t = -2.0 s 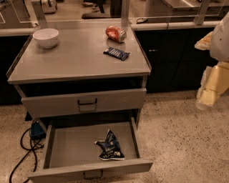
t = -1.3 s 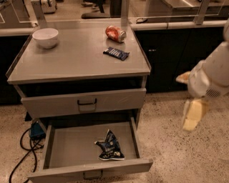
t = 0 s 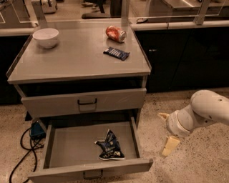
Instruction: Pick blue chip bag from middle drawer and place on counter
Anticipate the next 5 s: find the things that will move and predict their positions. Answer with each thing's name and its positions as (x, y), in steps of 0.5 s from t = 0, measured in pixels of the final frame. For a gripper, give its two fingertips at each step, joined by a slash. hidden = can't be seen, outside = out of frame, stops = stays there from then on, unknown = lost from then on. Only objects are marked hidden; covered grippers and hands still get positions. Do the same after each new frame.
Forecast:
robot gripper with yellow fingers: (163, 156)/(158, 114) (148, 158)/(142, 119) (134, 160)/(127, 123) (124, 161)/(119, 125) (121, 171)/(118, 134) (116, 182)/(117, 144) (115, 181)/(117, 143) (113, 170)/(114, 133) (110, 174)/(114, 137) (107, 180)/(115, 143) (106, 178)/(116, 142)

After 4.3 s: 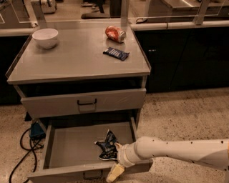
robot gripper with yellow fingers: (108, 181)/(115, 144) (106, 179)/(115, 142) (104, 180)/(114, 141) (102, 182)/(113, 141) (102, 182)/(113, 140) (102, 169)/(112, 128) (101, 155)/(111, 115) (103, 145)/(113, 107) (111, 140)/(120, 108) (111, 141)/(120, 108) (111, 148)/(121, 114)

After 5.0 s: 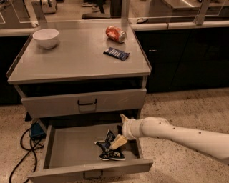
robot gripper with yellow fingers: (111, 148)/(121, 114) (112, 159)/(122, 127) (112, 162)/(123, 130) (111, 161)/(123, 129) (111, 161)/(122, 127) (111, 154)/(123, 122) (111, 149)/(123, 119) (110, 148)/(121, 119) (108, 145)/(120, 119) (106, 148)/(119, 123) (106, 150)/(118, 125)

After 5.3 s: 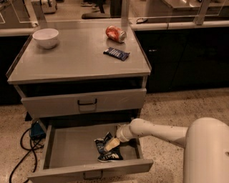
blue chip bag: (108, 148) (109, 146) (109, 142) (113, 138) (124, 133) (125, 134) (127, 133) (132, 128) (138, 123) (143, 112) (149, 89)
robot gripper with yellow fingers: (106, 150)/(118, 125) (106, 147)/(115, 129) (106, 144)/(112, 133) (111, 137)/(113, 135) (123, 131)/(124, 129) (123, 132)/(125, 130) (125, 130)/(127, 128) (130, 125)/(132, 123) (135, 120)/(137, 118) (140, 109)/(142, 106) (145, 85)/(147, 83)

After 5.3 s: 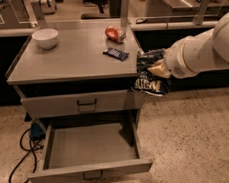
blue chip bag: (152, 73) (152, 65) (149, 54) (147, 45) (137, 44) (105, 40) (78, 30) (84, 37) (91, 44) stops
robot gripper with yellow fingers: (148, 69)/(150, 67) (147, 63)/(149, 60) (144, 52)/(146, 50) (142, 44)/(143, 41) (132, 44)/(134, 41) (101, 39)/(103, 37) (74, 29)/(76, 27) (81, 36)/(82, 33) (87, 42)/(89, 40) (88, 43)/(89, 41) (88, 44)/(89, 41)

